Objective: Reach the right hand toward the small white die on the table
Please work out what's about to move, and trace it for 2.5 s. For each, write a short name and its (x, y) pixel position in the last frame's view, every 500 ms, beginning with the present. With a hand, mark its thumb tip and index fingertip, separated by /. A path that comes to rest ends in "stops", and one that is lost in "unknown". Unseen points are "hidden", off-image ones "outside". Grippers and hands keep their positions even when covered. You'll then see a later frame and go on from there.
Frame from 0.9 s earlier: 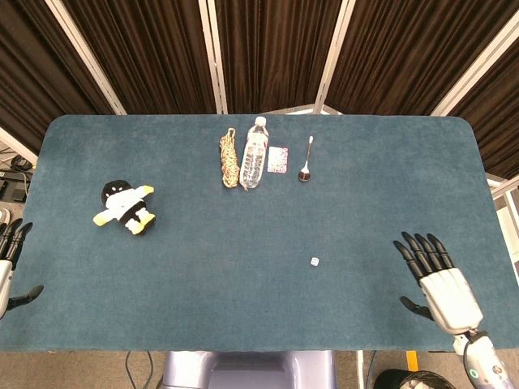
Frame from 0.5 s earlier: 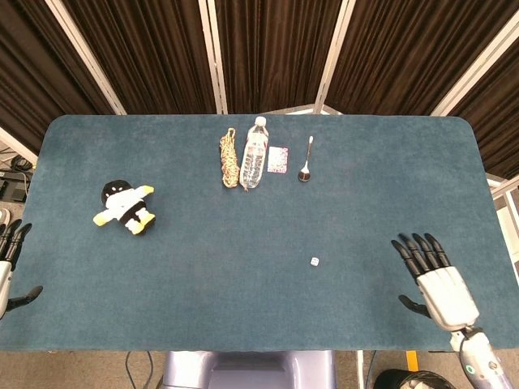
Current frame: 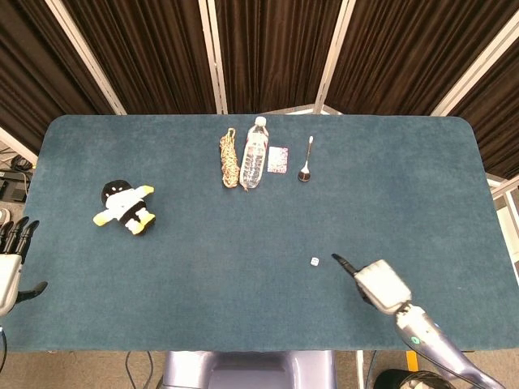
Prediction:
right robot hand: (362, 289)/(333, 255) (351, 292)/(323, 259) (344, 292)/(317, 261) (349, 289)/(322, 257) (359, 279)/(334, 245) (366, 270)/(341, 233)

